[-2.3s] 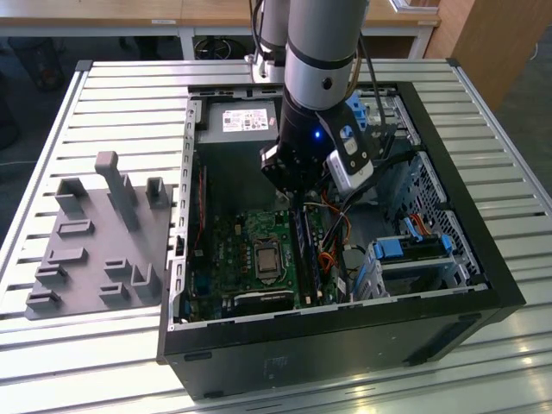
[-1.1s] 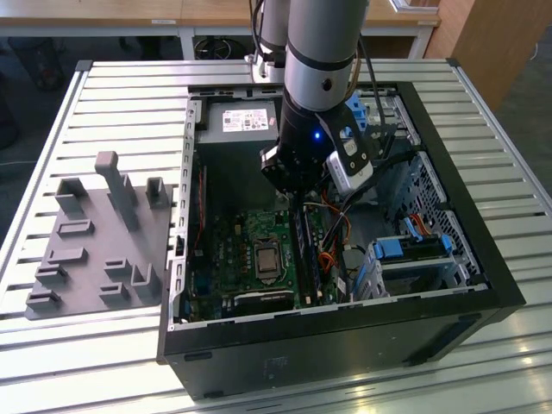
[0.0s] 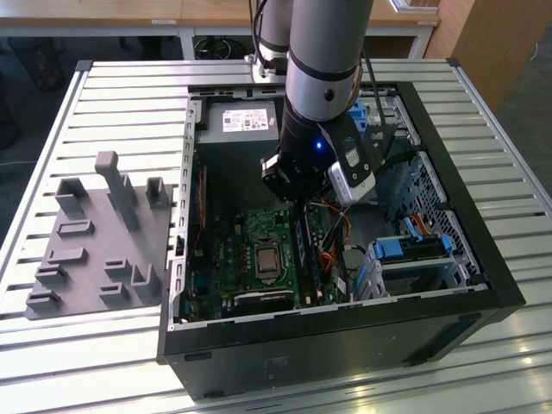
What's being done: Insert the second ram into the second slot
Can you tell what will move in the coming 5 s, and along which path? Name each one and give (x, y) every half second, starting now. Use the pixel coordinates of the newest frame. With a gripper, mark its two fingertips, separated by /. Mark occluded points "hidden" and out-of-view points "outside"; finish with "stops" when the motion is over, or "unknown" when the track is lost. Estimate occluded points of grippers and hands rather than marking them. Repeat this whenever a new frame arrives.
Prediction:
black robot gripper: (293, 212)/(298, 212) (294, 216)/(299, 216) (295, 218)/(300, 218) (294, 223)/(299, 223) (294, 225)/(299, 225) (294, 226)/(299, 226) (294, 227)/(299, 227) (294, 227)/(299, 227) stops

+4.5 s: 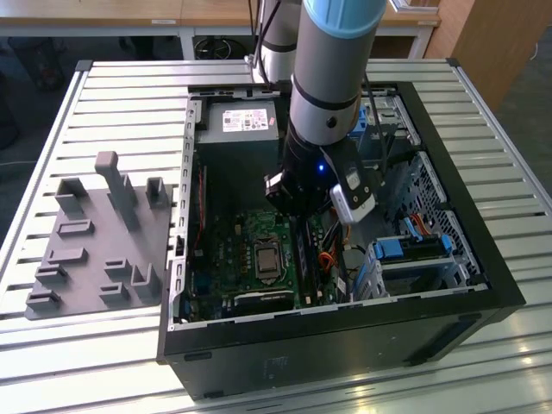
black robot gripper: (294, 229)/(299, 229) (294, 231)/(299, 231) (295, 234)/(300, 234) (295, 237)/(300, 237) (295, 239)/(300, 239) stops

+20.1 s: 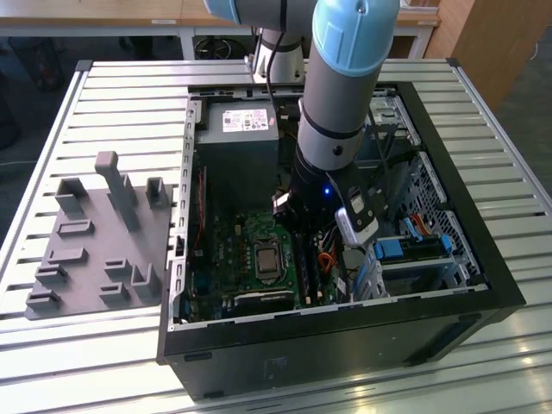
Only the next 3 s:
black robot gripper: (299, 247)/(304, 247) (299, 248)/(304, 248) (299, 247)/(304, 247) (299, 244)/(304, 244) (300, 241)/(305, 241) (301, 237)/(306, 237) (301, 235)/(306, 235)

